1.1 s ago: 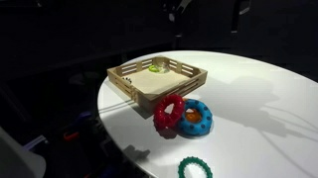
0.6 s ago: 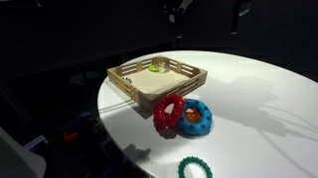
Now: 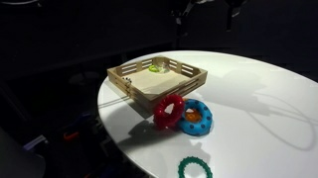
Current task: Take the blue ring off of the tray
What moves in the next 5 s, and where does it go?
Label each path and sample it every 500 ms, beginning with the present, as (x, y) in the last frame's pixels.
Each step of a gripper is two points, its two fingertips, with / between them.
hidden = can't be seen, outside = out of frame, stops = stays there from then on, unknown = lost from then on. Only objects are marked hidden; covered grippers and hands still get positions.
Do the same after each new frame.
gripper: (227, 32)/(186, 36) (206, 37)/(178, 38) (190, 47)/(169, 44) (189, 49)/(169, 45) (181, 55)/(162, 50) (175, 64)/(158, 59) (176, 66)/(160, 61) (178, 67)/(164, 63) (179, 69)/(165, 65) (177, 72)/(165, 69) (173, 73)/(169, 72)

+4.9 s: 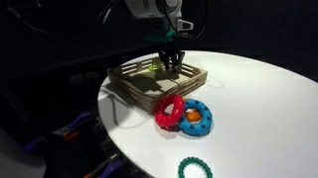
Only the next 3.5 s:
clear plastic ring: (165, 68) (168, 63) (174, 60) (184, 61) (194, 62) (189, 78) (184, 95) (182, 100)
red ring: (169, 111) (169, 111) (169, 111) (169, 111) (169, 111) (165, 112) (160, 113) (158, 117)
gripper: (174, 73)/(168, 71) (175, 71)/(171, 70) (181, 60)/(176, 59) (191, 56)/(185, 55) (209, 69)/(201, 69) (210, 98)/(201, 95) (200, 112)/(187, 106) (216, 97)/(186, 89)

